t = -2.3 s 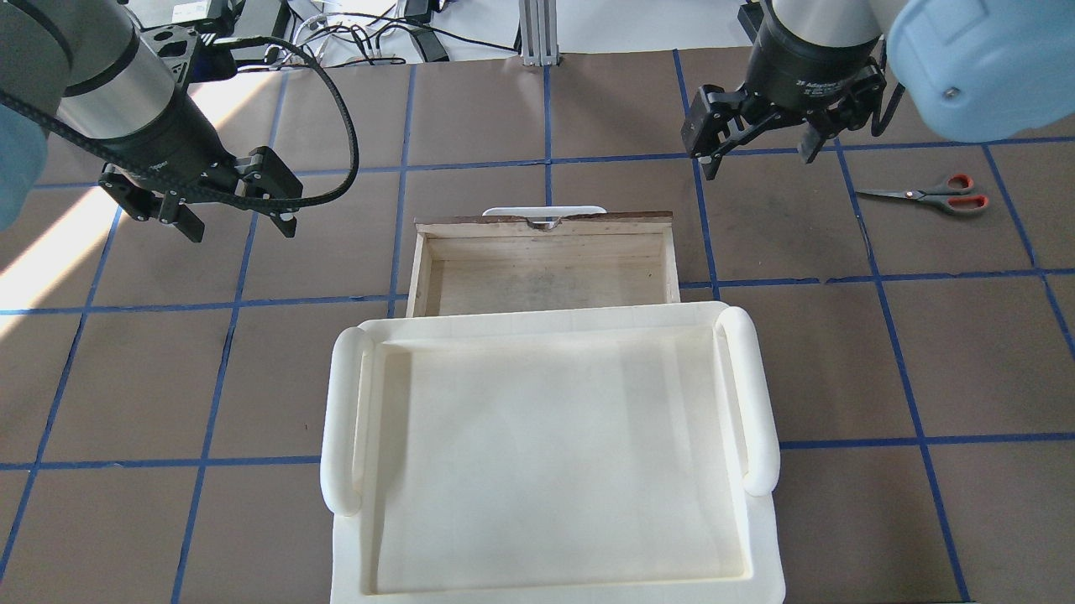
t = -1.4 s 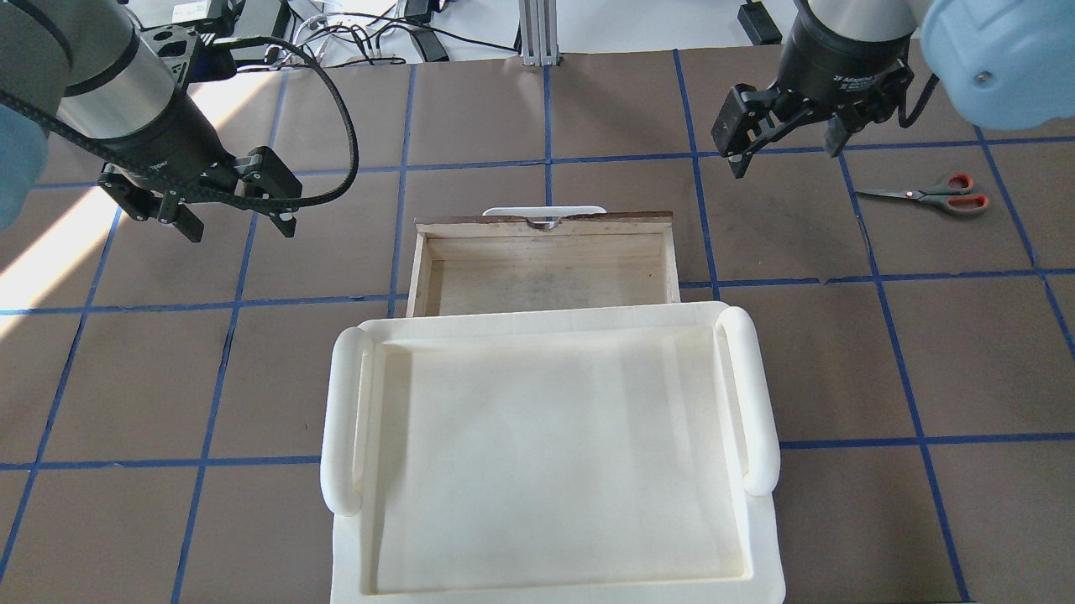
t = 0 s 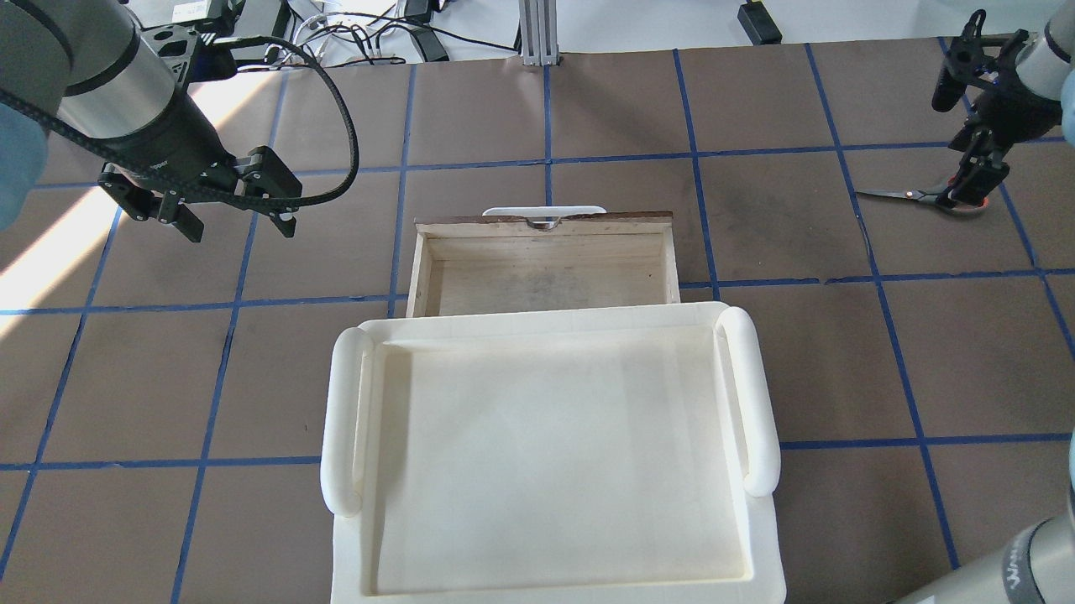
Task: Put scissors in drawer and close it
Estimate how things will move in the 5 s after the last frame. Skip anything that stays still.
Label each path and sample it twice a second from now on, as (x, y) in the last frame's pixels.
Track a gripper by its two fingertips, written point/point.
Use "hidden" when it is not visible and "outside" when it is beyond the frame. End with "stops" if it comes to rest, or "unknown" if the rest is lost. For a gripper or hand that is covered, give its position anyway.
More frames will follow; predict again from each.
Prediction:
scissors with orange and grey handles: (932, 196) (932, 196) (932, 196) (932, 197) (933, 198) (934, 199) (943, 185) (929, 152) (873, 128) (754, 140) (627, 192)
right gripper: (951, 205)/(969, 174) (947, 208)/(959, 178) (943, 211)/(948, 181) (940, 212)/(940, 184) (938, 210)/(939, 188) (936, 207)/(938, 192) (942, 193)/(943, 179) (925, 161)/(926, 147) (866, 136)/(868, 122) (750, 151)/(751, 136) (639, 202)/(639, 188)

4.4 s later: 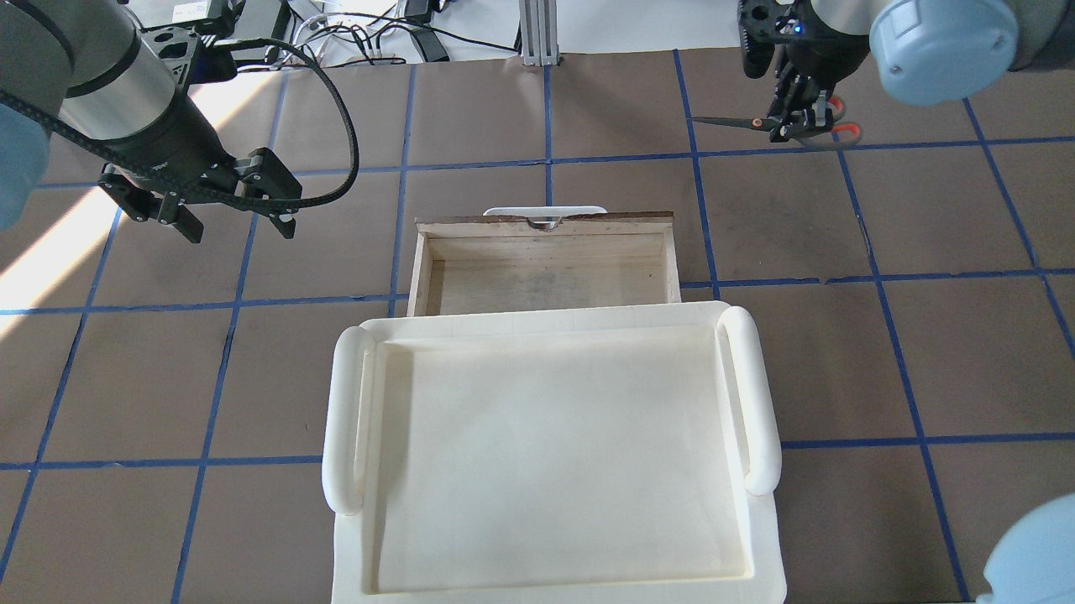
scissors with orange and grey handles: (786, 128) (659, 179) (573, 224) (559, 252) (549, 270) (545, 280) (543, 285) (541, 290) stops
right gripper: (778, 138)/(779, 122) (667, 189)/(668, 175) (582, 235)/(582, 221) (550, 266)/(550, 249) (535, 283)/(535, 266) (533, 292)/(533, 277) (530, 298)/(530, 282) (528, 303)/(528, 286) (528, 309)/(528, 292) (531, 314)/(531, 295) (528, 311)/(528, 285)

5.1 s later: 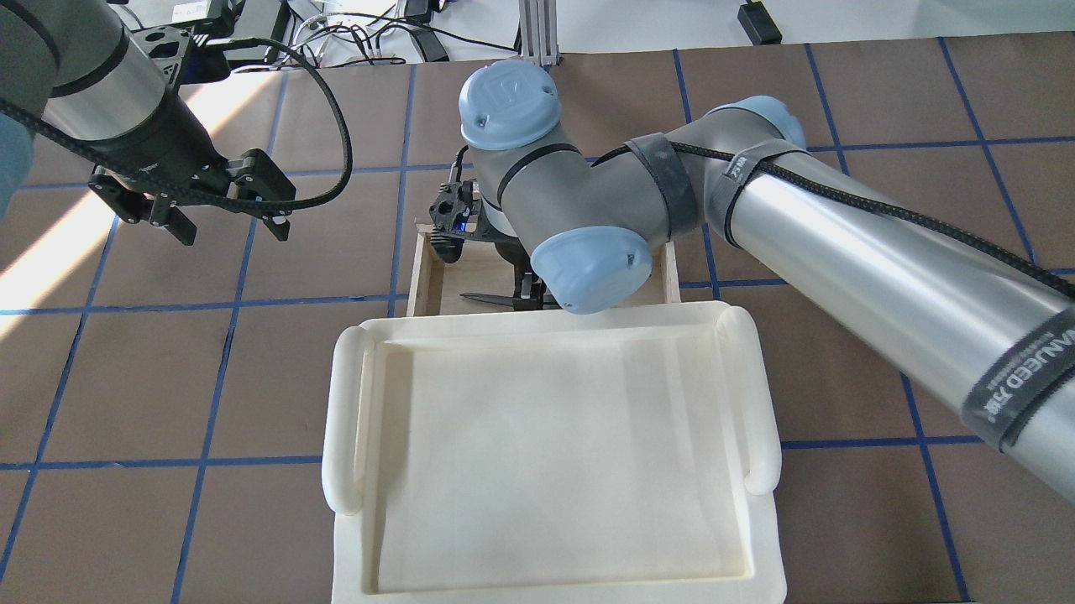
wooden drawer with white handle: (544, 279) (544, 279) (544, 279) (544, 279) (544, 279) (544, 279) (544, 279) (544, 279) (542, 281) (538, 286) (537, 300)
left gripper: (188, 243)/(284, 238) (199, 224)/(291, 220) (210, 205)/(298, 203) (254, 187)/(336, 181) (327, 171)/(402, 157) (399, 177)/(466, 155) (448, 205)/(511, 181) (453, 222)/(519, 203) (448, 232)/(519, 215) (446, 243)/(520, 225) (444, 260)/(522, 241)
right gripper: (527, 310)/(527, 284) (599, 274)/(606, 241) (671, 238)/(685, 198) (711, 214)/(751, 175) (725, 201)/(807, 170) (737, 191)/(841, 175) (742, 189)/(850, 181) stops

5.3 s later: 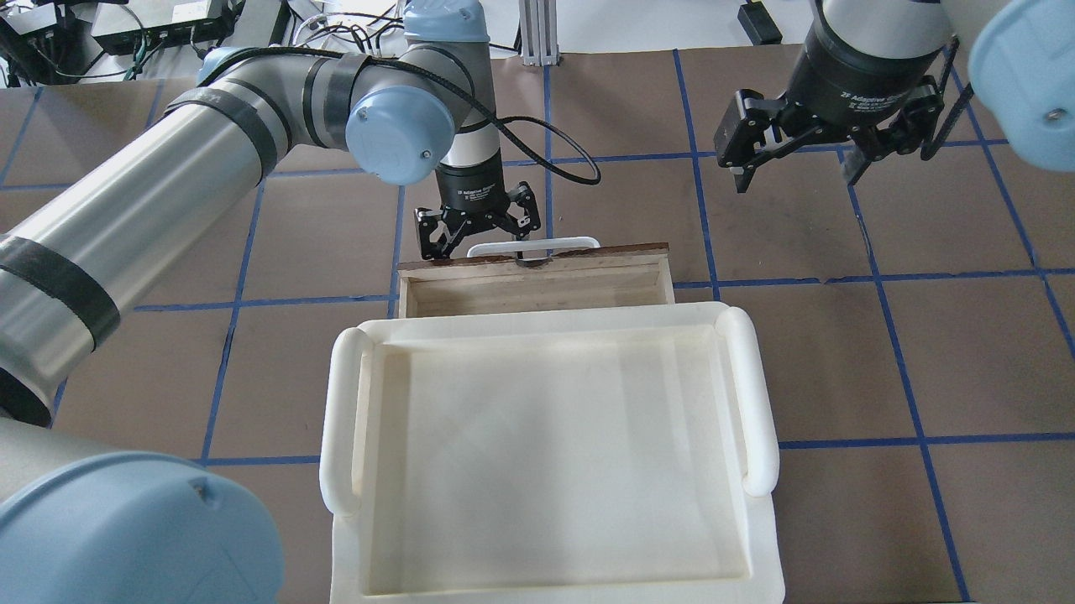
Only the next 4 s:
wooden drawer with white handle: (537, 312) (539, 334) (542, 354) (543, 371) hidden hidden hidden hidden hidden
left gripper: (443, 272)/(522, 253) (446, 290)/(524, 276) (450, 309)/(527, 299) (455, 324)/(532, 315) (460, 333)/(539, 326) (460, 337)/(539, 331) (457, 316)/(534, 311) (420, 221)/(499, 209) (318, 147)/(401, 132)

